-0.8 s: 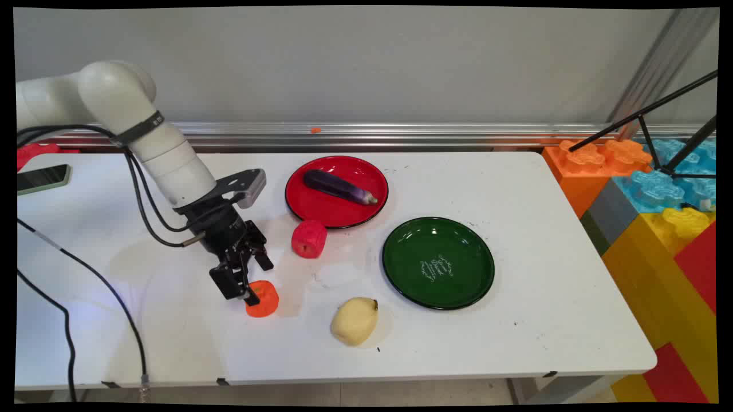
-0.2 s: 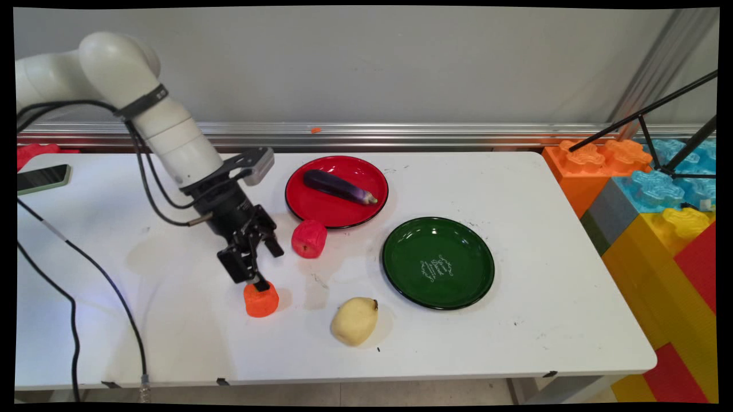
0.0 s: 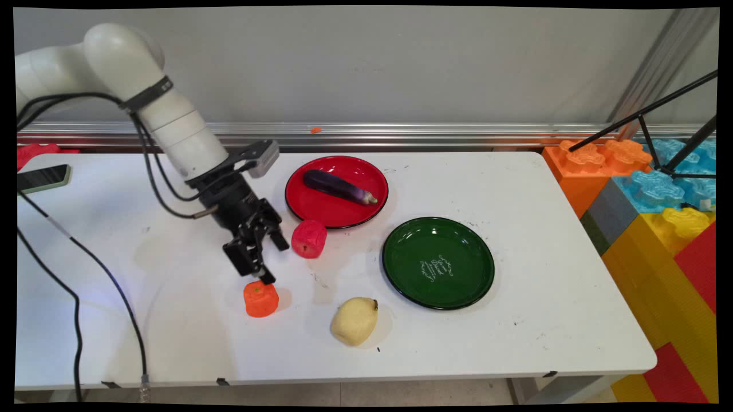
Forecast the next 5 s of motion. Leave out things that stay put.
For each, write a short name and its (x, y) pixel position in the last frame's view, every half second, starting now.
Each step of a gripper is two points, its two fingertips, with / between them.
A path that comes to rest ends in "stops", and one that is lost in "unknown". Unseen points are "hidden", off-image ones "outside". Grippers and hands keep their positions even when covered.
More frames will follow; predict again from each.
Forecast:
purple eggplant: (339, 188) (339, 188) (339, 188) (339, 188) (339, 188) (339, 188) (339, 188) (340, 187) (345, 182) (350, 178) (357, 174)
black robot gripper: (269, 282)/(284, 248) (290, 254)/(304, 223) (314, 227)/(325, 197) (326, 212)/(337, 184) (335, 200)/(346, 173) (335, 198)/(347, 172) (331, 197)/(345, 171) (328, 195)/(342, 170) (330, 190)/(342, 169) (331, 186)/(342, 167) (335, 182)/(344, 164)

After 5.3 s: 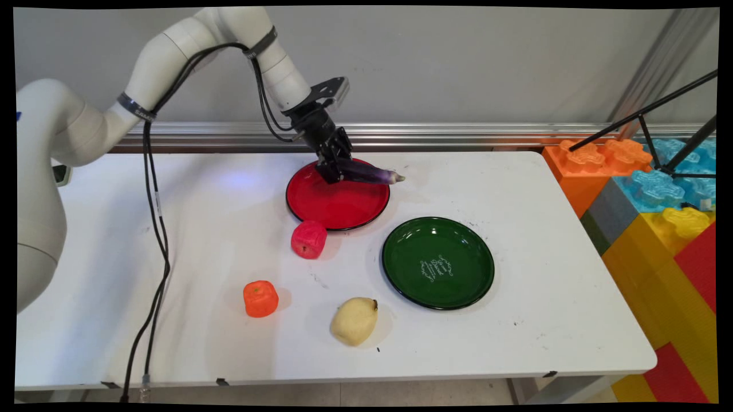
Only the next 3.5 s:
purple eggplant: (362, 172) (360, 179) (347, 193) (324, 213) (305, 232) (289, 248) (285, 259) (285, 272)
black robot gripper: (339, 180)/(347, 161) (336, 187)/(344, 168) (320, 200)/(328, 179) (295, 219)/(303, 198) (275, 237)/(283, 215) (259, 253)/(269, 230) (257, 264)/(267, 240) (257, 275)/(275, 247)

